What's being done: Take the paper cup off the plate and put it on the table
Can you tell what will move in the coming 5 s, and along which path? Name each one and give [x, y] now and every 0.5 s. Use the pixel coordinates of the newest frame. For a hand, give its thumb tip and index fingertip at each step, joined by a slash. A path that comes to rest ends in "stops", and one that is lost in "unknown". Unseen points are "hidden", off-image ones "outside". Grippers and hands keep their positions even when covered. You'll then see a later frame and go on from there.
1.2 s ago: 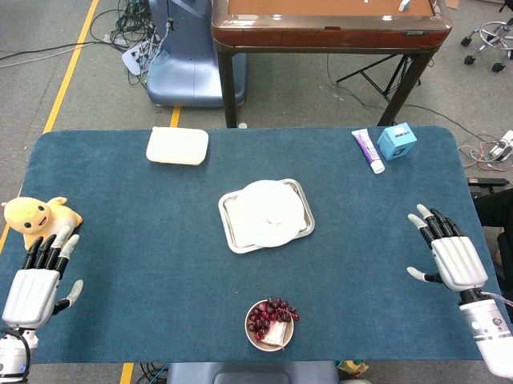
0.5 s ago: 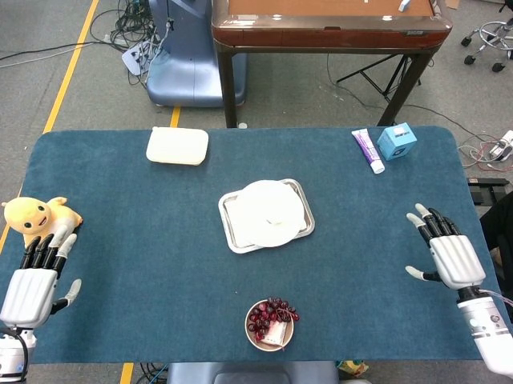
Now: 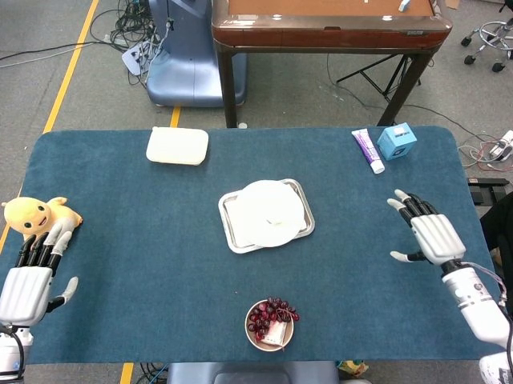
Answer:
white paper cup: [276, 212] [276, 212] [276, 212] [276, 212] [276, 212] [276, 212] [276, 212] [277, 214] [280, 215] [300, 231] [322, 248]
left robot hand: [75, 279]/[70, 233] [71, 278]/[63, 231] [67, 278]/[59, 230] [64, 277]/[54, 230] [63, 278]/[52, 231] [64, 278]/[53, 231] [63, 279]/[54, 232] [65, 280]/[55, 232] [67, 279]/[59, 232] [72, 280]/[65, 233] [75, 281]/[68, 235]
right robot hand: [392, 254]/[389, 201] [351, 232]/[341, 183] [321, 227]/[311, 180] [303, 228]/[292, 184] [289, 229]/[273, 187] [284, 228]/[267, 188] [282, 227]/[268, 193] [281, 227]/[270, 196] [284, 229]/[274, 197] [305, 245]/[294, 211] [327, 263]/[315, 228]

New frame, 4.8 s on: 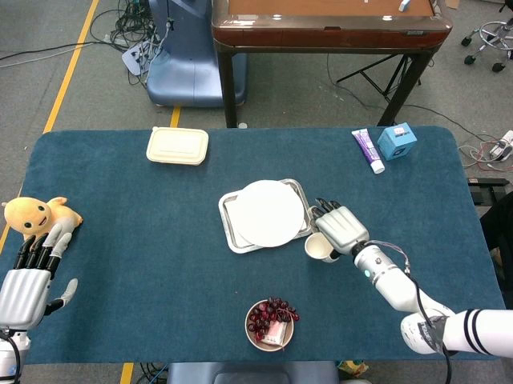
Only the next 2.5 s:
white paper cup: [318, 246] [327, 253] stops
right robot hand: [324, 260]/[312, 224] [332, 267]/[320, 234] [329, 268]/[314, 234] [341, 263]/[320, 216] [393, 254]/[386, 199] [419, 254]/[428, 200]

